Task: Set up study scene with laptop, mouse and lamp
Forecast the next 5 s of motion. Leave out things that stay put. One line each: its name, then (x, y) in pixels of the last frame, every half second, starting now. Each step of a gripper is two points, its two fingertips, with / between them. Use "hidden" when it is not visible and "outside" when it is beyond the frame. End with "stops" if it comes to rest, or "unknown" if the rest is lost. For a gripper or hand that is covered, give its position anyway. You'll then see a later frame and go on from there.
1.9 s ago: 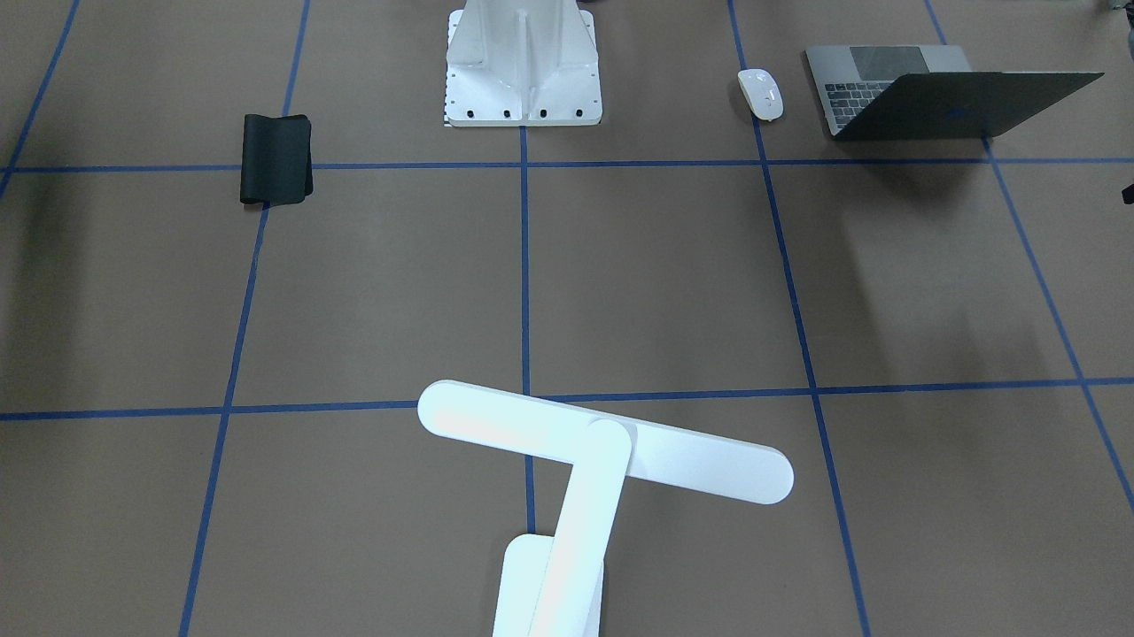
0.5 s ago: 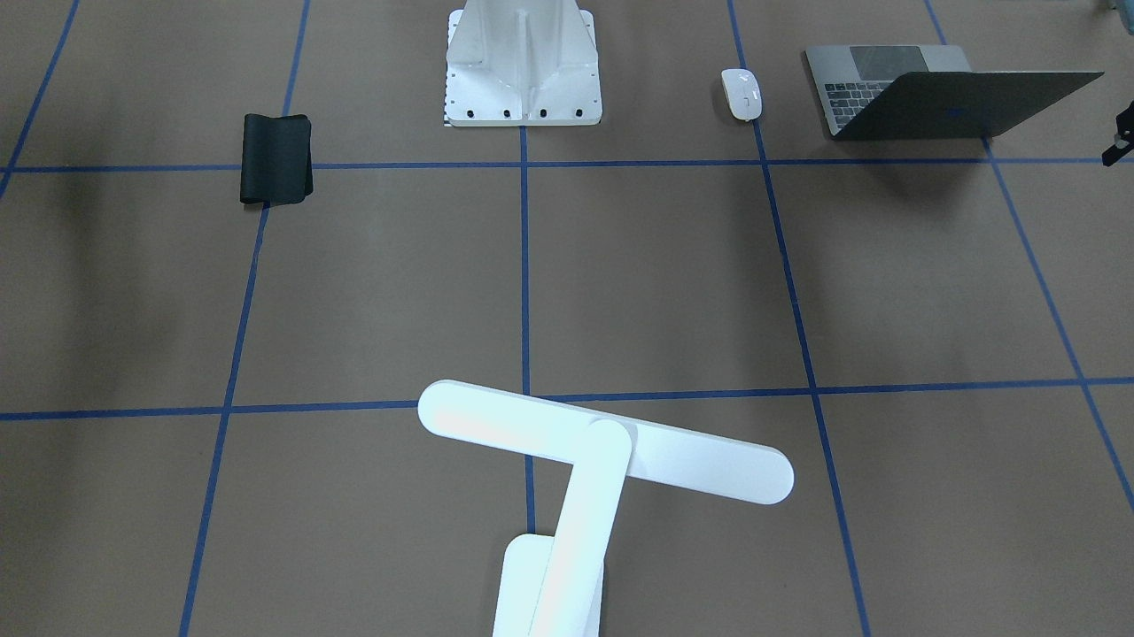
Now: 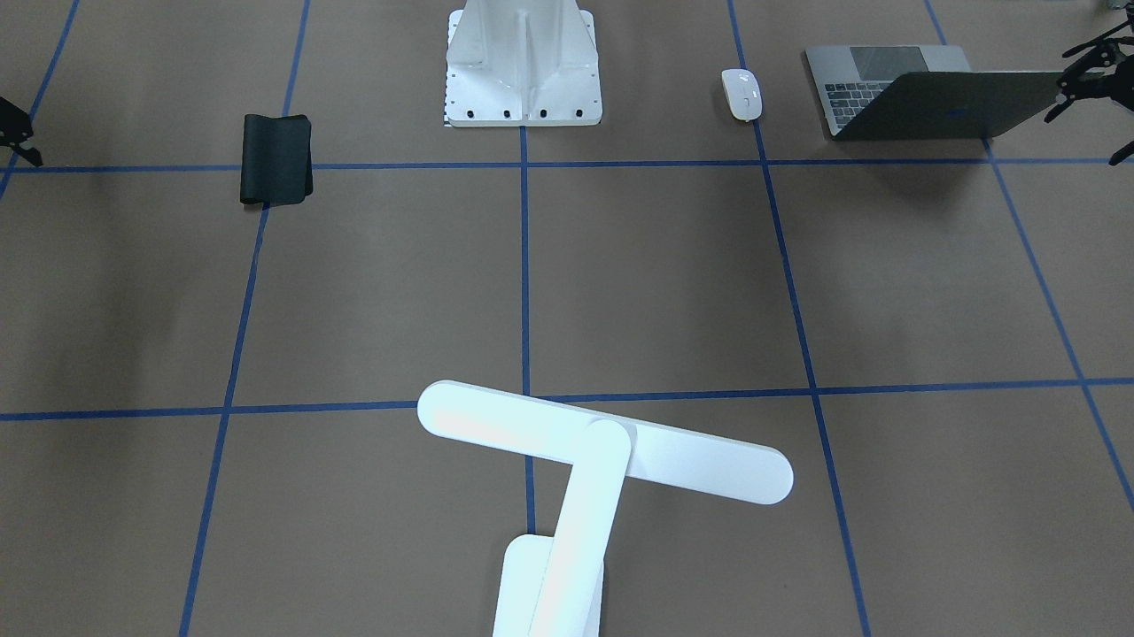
robot's left gripper: (1110, 159)/(1051, 119) (1058, 126)/(1010, 79) (1023, 116)/(984, 66) (1004, 115)/(971, 62) (996, 115)/(965, 62) (983, 117)/(955, 63) (972, 118)/(950, 67) (971, 107)/(955, 59) (967, 100)/(955, 62) (962, 93)/(956, 72) (960, 87)/(957, 77)
robot's right gripper: (37, 161)/outside (165, 156)/(102, 180) (190, 154)/(129, 176) (201, 153)/(140, 177) (215, 151)/(154, 177) stops

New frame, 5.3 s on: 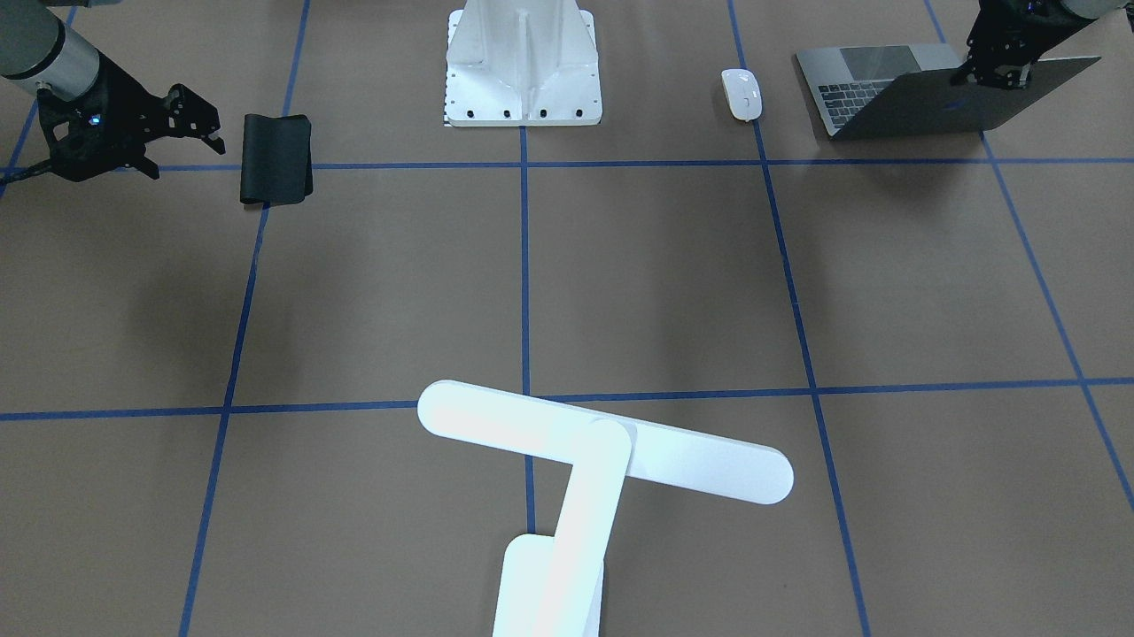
grey laptop: (932, 92) (929, 97) (924, 114) (919, 143) (915, 174) (909, 208) (897, 260) (876, 305) (823, 322) (771, 340) (729, 356)
robot's left gripper: (958, 81)/(957, 78) (961, 77)/(960, 74) (964, 89)/(963, 86) (962, 122)/(961, 119) (959, 143)/(957, 140) (948, 188)/(946, 184) (932, 241)/(930, 238) (909, 283)/(907, 279) (816, 298)/(815, 294) (757, 336)/(756, 332) (719, 361)/(718, 357)
robot's right gripper: (220, 150)/(159, 173) (219, 151)/(158, 174) (214, 156)/(152, 177) (208, 166)/(146, 184) (206, 169)/(145, 186) (204, 174)/(143, 190) (206, 180)/(146, 195) (214, 174)/(156, 189) (224, 167)/(167, 185) (230, 161)/(175, 180) (237, 161)/(181, 180)

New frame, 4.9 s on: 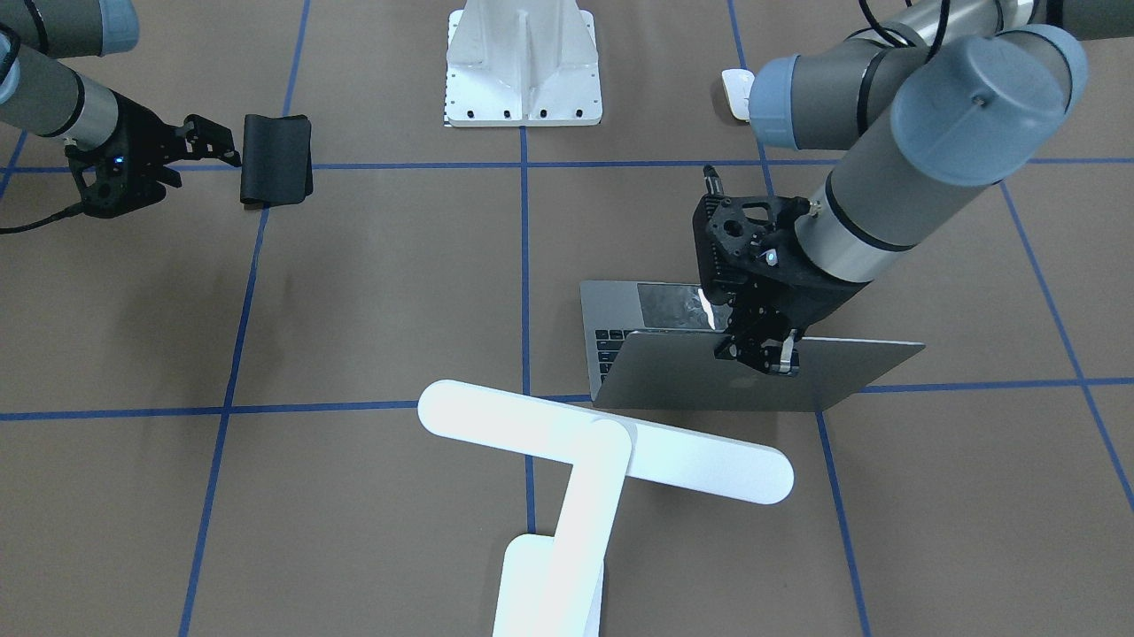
grey laptop: (730, 354) (723, 361) (717, 368) (714, 368) stops
robot's left gripper: (723, 354)/(723, 350) (711, 381)/(710, 377) (710, 383)/(710, 379) (704, 382)/(704, 378) (700, 381)/(700, 377) (702, 387)/(700, 368) (735, 374)/(721, 304) (824, 211)/(782, 148) (886, 174)/(830, 128) (897, 172)/(840, 132) (898, 169)/(841, 128)
robot's right gripper: (236, 161)/(181, 180) (237, 164)/(182, 182) (242, 165)/(188, 183) (245, 166)/(191, 184) (245, 165)/(191, 183) (246, 164)/(192, 183) (248, 165)/(194, 183) (262, 161)/(208, 178) (277, 152)/(224, 168) (278, 138)/(230, 154) (270, 131)/(227, 145)

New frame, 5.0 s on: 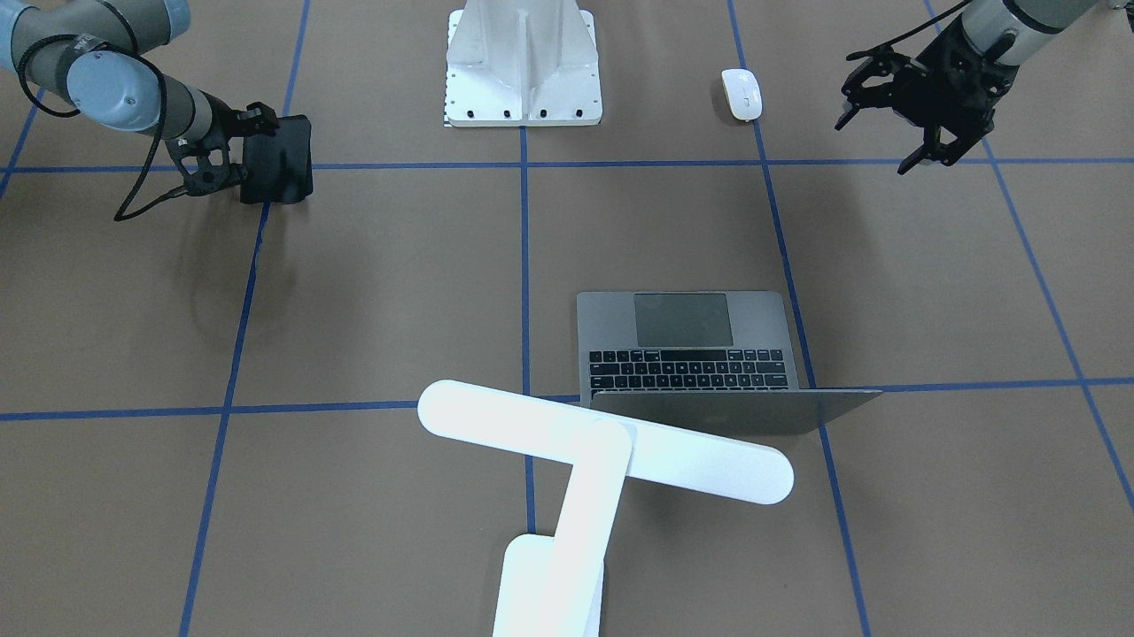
black mouse pad: (276, 159) (279, 160) (281, 161) (273, 183) (263, 210) (255, 241) (275, 299) (306, 352) (334, 381) (359, 375) (384, 368)
robot's left gripper: (898, 169)/(841, 128) (898, 170)/(841, 128) (901, 167)/(845, 124) (903, 164)/(848, 121) (912, 133)/(853, 102) (901, 112)/(841, 93) (877, 106)/(820, 98) (832, 92)/(778, 85) (805, 75)/(752, 71) (794, 64)/(743, 63) (780, 82)/(732, 79)
robot's right gripper: (270, 131)/(227, 145) (268, 129)/(232, 141) (258, 133)/(250, 136) (253, 141)/(252, 142) (240, 150)/(238, 151) (254, 182)/(252, 183) (268, 236)/(266, 237) (292, 291)/(289, 293) (330, 321)/(327, 322) (338, 294)/(334, 295) (357, 279)/(353, 280)

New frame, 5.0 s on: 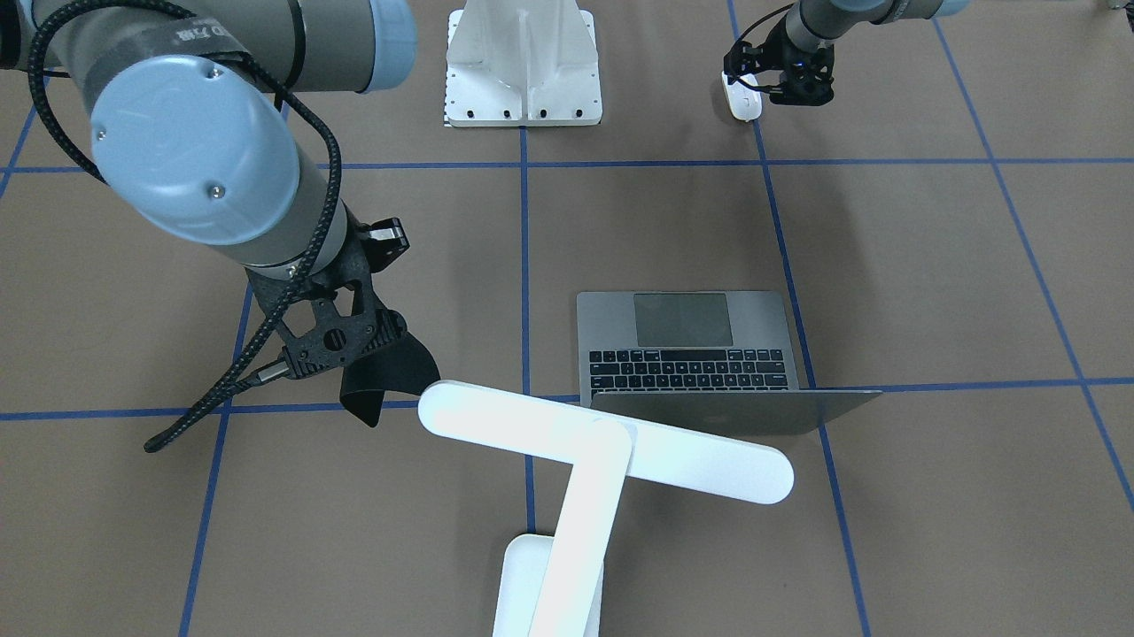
white mouse: (742, 94) (742, 94) (742, 94) (742, 94) (742, 94) (742, 94) (742, 93) (741, 92) (741, 91) (739, 88) (714, 109)
robot's left gripper: (780, 82)/(732, 79) (776, 80)/(729, 78) (771, 80)/(726, 78) (765, 86)/(721, 84) (767, 88)/(725, 87) (763, 90)/(724, 88) (760, 91)/(724, 90) (756, 93)/(722, 92) (754, 92)/(723, 91) (752, 82)/(721, 79) (745, 99)/(714, 94)
robot's right gripper: (357, 278)/(353, 280) (357, 266)/(339, 273) (377, 244)/(311, 272) (380, 240)/(297, 276) (380, 237)/(297, 273) (380, 234)/(297, 271) (379, 234)/(296, 271) (375, 234)/(292, 270) (373, 232)/(290, 269) (364, 225)/(282, 262) (347, 218)/(264, 254)

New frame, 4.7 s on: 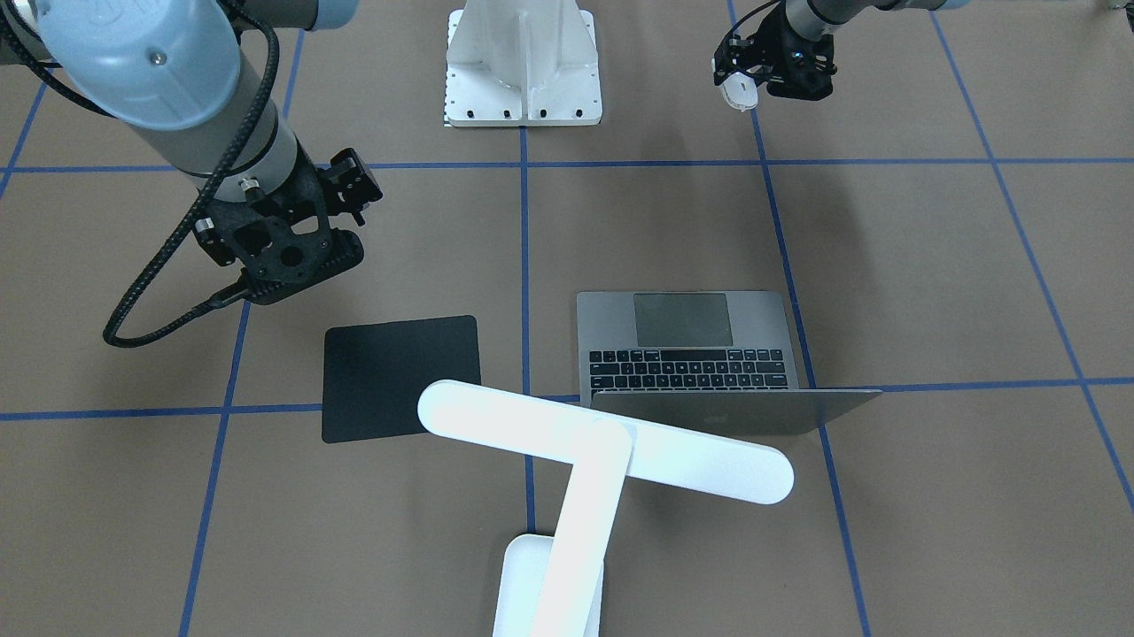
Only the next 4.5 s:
white mouse: (737, 87) (691, 132) (646, 177) (595, 218) (530, 252) (465, 285) (434, 312) (428, 330) (424, 342) (419, 355)
robot's left gripper: (750, 85)/(718, 81) (728, 125)/(696, 119) (671, 183)/(638, 175) (614, 212)/(578, 207) (545, 249)/(505, 247) (478, 279)/(435, 280) (453, 302)/(409, 301) (441, 322)/(397, 321) (436, 341)/(392, 339) (440, 352)/(395, 350)
robot's right gripper: (354, 219)/(272, 256) (335, 222)/(251, 257) (315, 231)/(228, 264) (293, 243)/(204, 276) (257, 264)/(165, 295) (227, 273)/(133, 302) (206, 277)/(109, 305) (201, 277)/(104, 304) (192, 279)/(93, 306) (186, 280)/(86, 306)

